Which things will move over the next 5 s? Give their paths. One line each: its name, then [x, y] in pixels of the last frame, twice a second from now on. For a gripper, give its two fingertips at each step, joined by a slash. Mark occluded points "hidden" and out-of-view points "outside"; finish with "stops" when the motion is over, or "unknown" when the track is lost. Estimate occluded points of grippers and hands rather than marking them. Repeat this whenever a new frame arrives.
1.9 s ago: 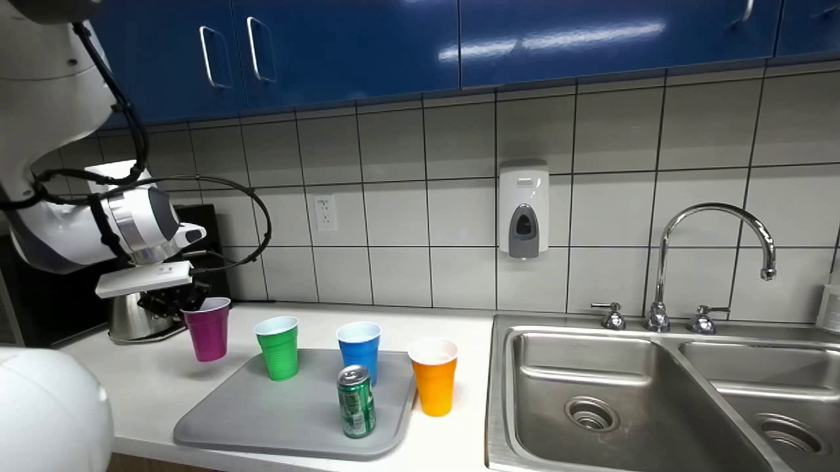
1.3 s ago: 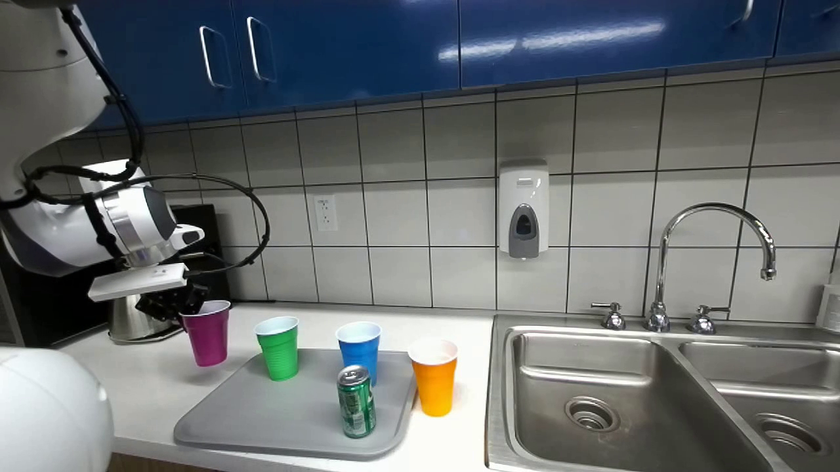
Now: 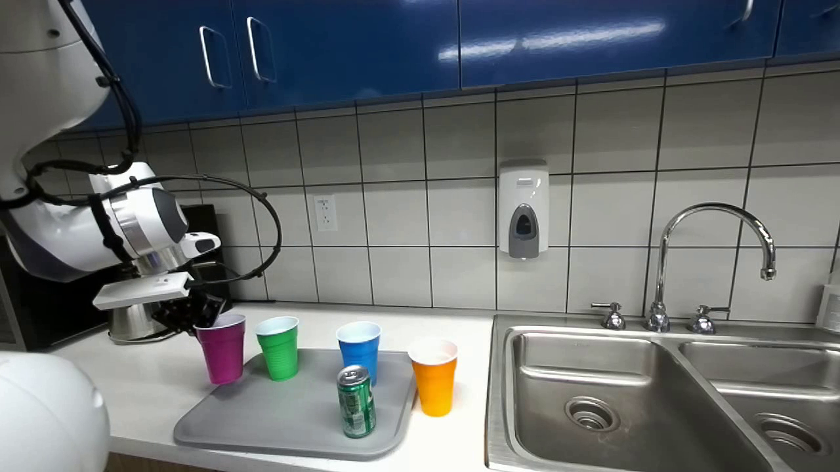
purple plastic cup: [222, 349] [224, 352] [218, 359] [223, 370] [233, 371] [236, 371] [240, 373] stops
gripper: [209, 341]/[207, 342] [212, 344]/[210, 345] [205, 352]/[203, 352] [210, 363]/[208, 363] [222, 362]/[221, 362] [222, 363]/[220, 363] [226, 364]/[225, 364] [229, 368]/[227, 369] [229, 368]/[227, 368] [228, 368]/[226, 368] [235, 367]/[218, 371]

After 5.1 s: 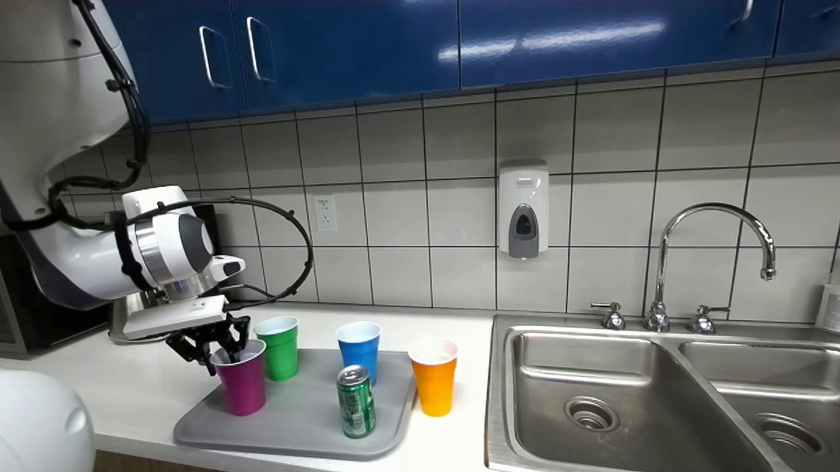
gripper: [237, 366]/[216, 371] [247, 347]/[202, 359] [248, 328]/[201, 340] [262, 311]/[218, 321] [289, 294]/[249, 302] [312, 281]/[274, 287] [333, 276]/[296, 279] [365, 280]/[324, 280] stops

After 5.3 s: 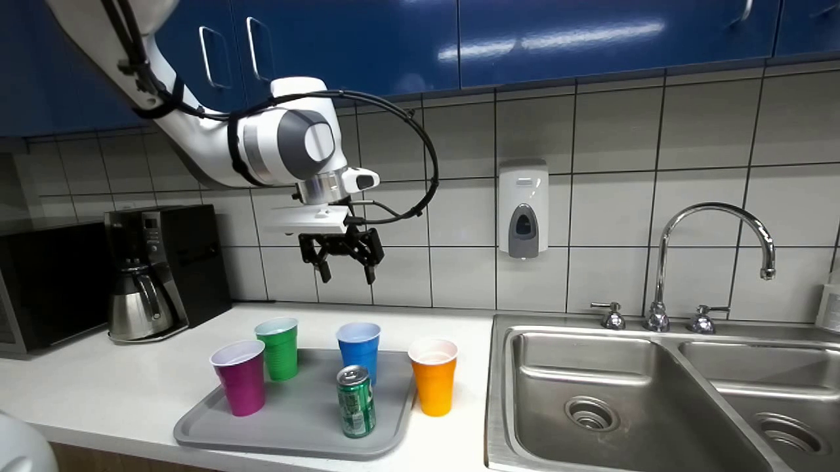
gripper: [371, 281]/[329, 281] [384, 282]/[342, 283] [398, 287]/[354, 288] [406, 298]/[362, 298] [414, 309]/[370, 308] [423, 318]/[379, 318] [432, 325]/[388, 325] [434, 330]/[390, 330] [434, 333]/[390, 333] [432, 347]/[388, 346] [432, 356]/[389, 355]

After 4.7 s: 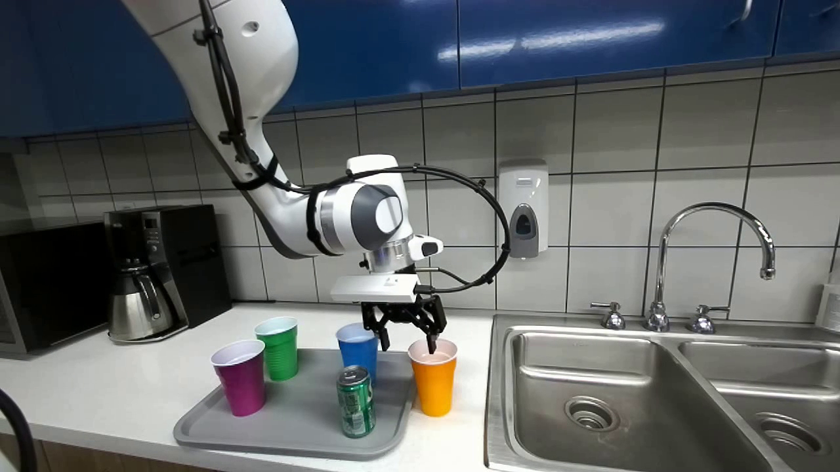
orange plastic cup: [434, 375] [434, 375] [434, 375] [435, 375] [445, 370] [445, 355] [442, 337] [433, 324] [412, 319] [388, 312] [367, 309]
gripper: [432, 351]/[388, 350] [433, 358]/[390, 357] [431, 364]/[394, 363] [419, 366]/[408, 366] [427, 360]/[426, 361] [430, 349]/[429, 349] [424, 332]/[423, 332] [419, 315]/[418, 315] [395, 312]/[394, 312] [370, 306]/[369, 306] [345, 303]/[343, 303]

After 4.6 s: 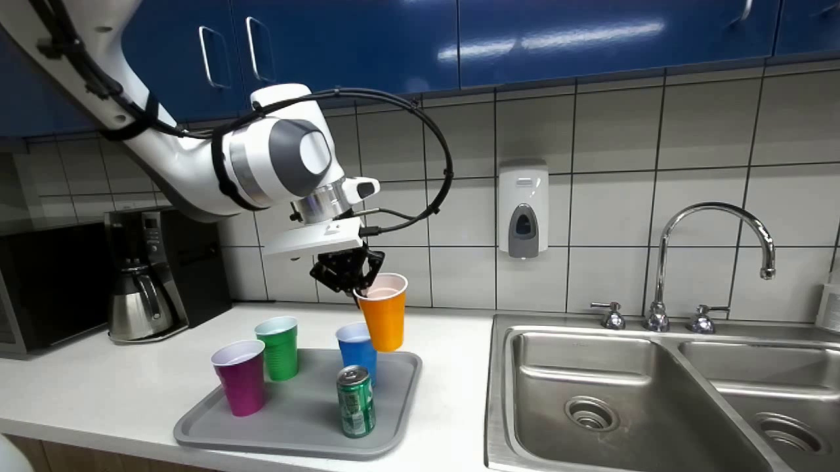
orange plastic cup: [383, 311] [364, 309] [344, 306] [318, 317] [297, 335] [287, 353] [290, 365] [296, 374] [302, 379] [309, 384] [312, 384]
gripper: [365, 305]/[363, 306] [341, 302]/[339, 302] [324, 301]/[322, 301] [301, 307]/[299, 308] [272, 329]/[270, 329] [265, 345]/[263, 345] [268, 356]/[266, 356] [276, 368]/[274, 368] [281, 378]/[279, 378] [288, 379]/[286, 380] [292, 377]/[291, 378]

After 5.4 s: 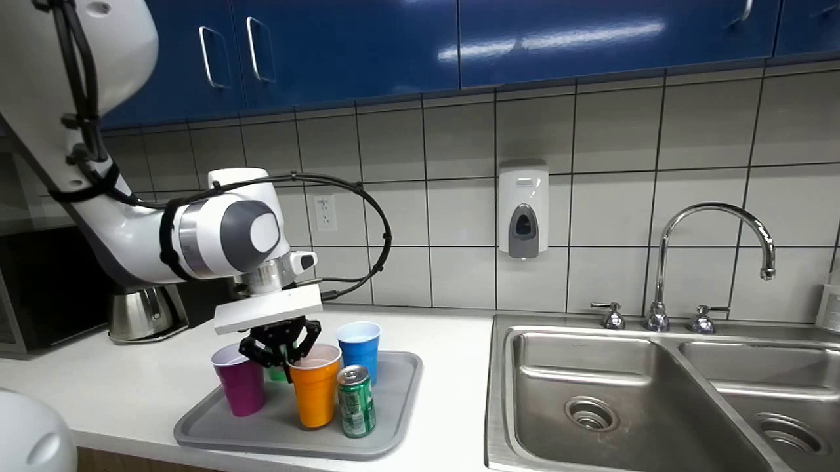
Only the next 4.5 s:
gripper: [294, 379]/[292, 379] [294, 380]/[293, 381] [300, 380]/[288, 385] [315, 374]/[274, 388] [320, 368]/[269, 386] [321, 357]/[269, 374] [321, 344]/[269, 359] [322, 325]/[270, 340] [320, 313]/[265, 326] [313, 313]/[255, 327]

